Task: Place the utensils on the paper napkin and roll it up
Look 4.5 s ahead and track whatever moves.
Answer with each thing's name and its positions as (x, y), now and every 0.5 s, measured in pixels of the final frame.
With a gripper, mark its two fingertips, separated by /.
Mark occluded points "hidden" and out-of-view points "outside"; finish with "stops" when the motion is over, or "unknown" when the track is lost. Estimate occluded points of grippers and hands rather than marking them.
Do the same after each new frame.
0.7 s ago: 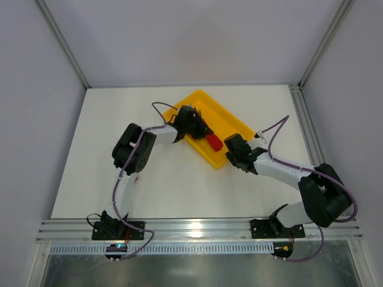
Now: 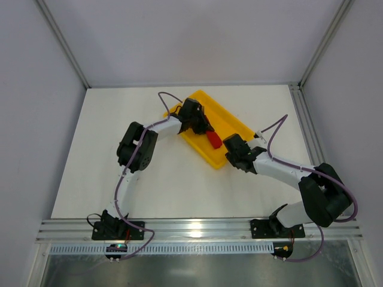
robot's left gripper: (211, 132)/(213, 131) (210, 132)/(212, 130) (206, 132)/(210, 129) (200, 131)/(206, 127) (202, 126)/(207, 124) (210, 138)/(214, 136) (210, 137)/(215, 135) (198, 108)/(204, 106) (171, 142)/(186, 142) (162, 147)/(177, 148)
robot's right gripper: (230, 155)/(232, 157) (230, 156)/(232, 158) (230, 156)/(232, 158) (230, 156)/(232, 158) (230, 156)/(232, 158) (230, 156)/(232, 158) (230, 155)/(231, 157) (223, 144)/(235, 154) (224, 151)/(241, 154) (228, 155)/(244, 157)

